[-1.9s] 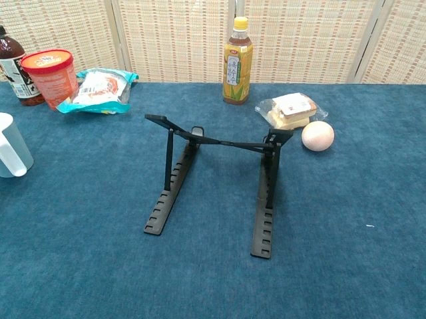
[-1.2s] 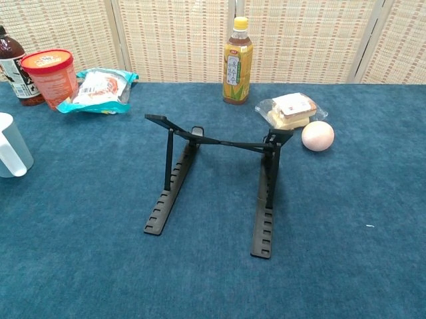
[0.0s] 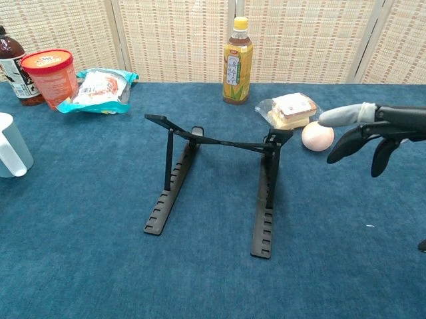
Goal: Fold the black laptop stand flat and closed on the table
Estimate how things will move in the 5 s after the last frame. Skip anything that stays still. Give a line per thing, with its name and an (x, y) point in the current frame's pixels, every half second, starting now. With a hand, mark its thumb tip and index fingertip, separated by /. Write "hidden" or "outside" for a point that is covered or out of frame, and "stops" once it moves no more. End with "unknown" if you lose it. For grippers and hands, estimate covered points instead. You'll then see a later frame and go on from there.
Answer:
black laptop stand: (220, 175) (220, 175) (220, 175) (221, 170) (224, 149) (226, 139) stops
right robot hand: (419, 247)/(319, 120) (379, 268)/(280, 158) (319, 262)/(236, 170) (269, 222)/(208, 141) (256, 159)/(212, 82) (259, 127)/(227, 55) (263, 124)/(231, 50) (290, 163)/(247, 92) (284, 179)/(246, 115) (280, 181)/(244, 120) (280, 178)/(248, 118)

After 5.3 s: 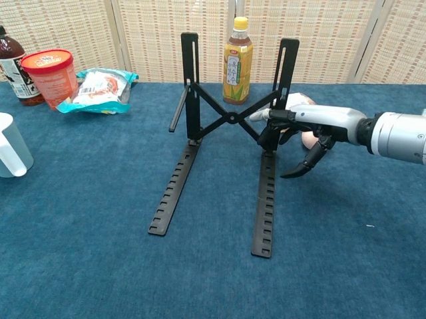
right robot hand: (281, 176)/(250, 118) (283, 176)/(248, 114) (272, 153)/(228, 77) (223, 142)/(183, 68) (165, 137)/(131, 68) (153, 150)/(127, 90) (160, 157)/(141, 105) (163, 152)/(147, 100) (193, 100)/(163, 38) (264, 60)/(245, 0) (299, 66)/(279, 1)

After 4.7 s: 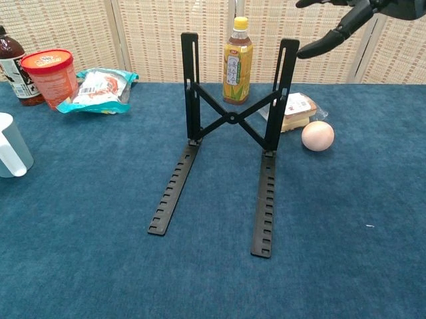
black laptop stand: (227, 139) (227, 139) (226, 140) (222, 166) (218, 190) stops
left robot hand: outside outside outside outside (29, 130)/(53, 67) (97, 131)/(134, 76) (142, 136)/(175, 90) (161, 146)/(189, 98) (169, 155)/(195, 108) (171, 160)/(196, 113) (172, 162)/(196, 116)
right robot hand: (298, 54)/(293, 0) (300, 74)/(270, 2) (298, 89)/(262, 19) (336, 92)/(278, 12) (366, 103)/(289, 12) (343, 138)/(261, 50) (307, 179)/(220, 102) (284, 183)/(211, 112) (285, 192)/(217, 126) (288, 198)/(221, 137) (279, 203)/(215, 146)

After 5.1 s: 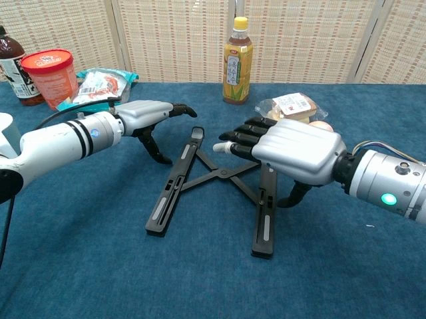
black laptop stand: (218, 191) (218, 191) (215, 189) (210, 186) (202, 185) (198, 187) stops
left robot hand: (172, 163)/(196, 116) (172, 164)/(196, 118) (171, 164)/(195, 119) (170, 163)/(196, 120) (172, 162)/(200, 119) (171, 158)/(197, 111) (152, 139)/(174, 89) (136, 131)/(155, 81) (127, 132)/(145, 82) (124, 131)/(141, 82) (123, 131)/(140, 81)
right robot hand: (277, 203)/(214, 148) (279, 208)/(214, 153) (271, 205)/(207, 150) (259, 201)/(195, 146) (240, 192)/(177, 135) (230, 190)/(165, 132) (245, 201)/(164, 150) (243, 206)/(162, 169) (239, 209)/(161, 181) (234, 209)/(157, 185) (230, 210)/(154, 186)

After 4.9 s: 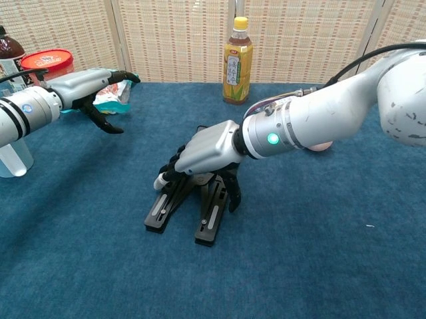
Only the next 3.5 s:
left robot hand: (122, 131)/(140, 81) (124, 131)/(141, 80) (125, 132)/(142, 82) (128, 129)/(145, 76) (111, 122)/(130, 64) (38, 125)/(56, 61) outside outside
right robot hand: (231, 211)/(155, 187) (225, 207)/(150, 180) (216, 201)/(173, 186) (207, 186)/(149, 157) (269, 143)/(215, 94) (398, 113)/(357, 42) outside outside

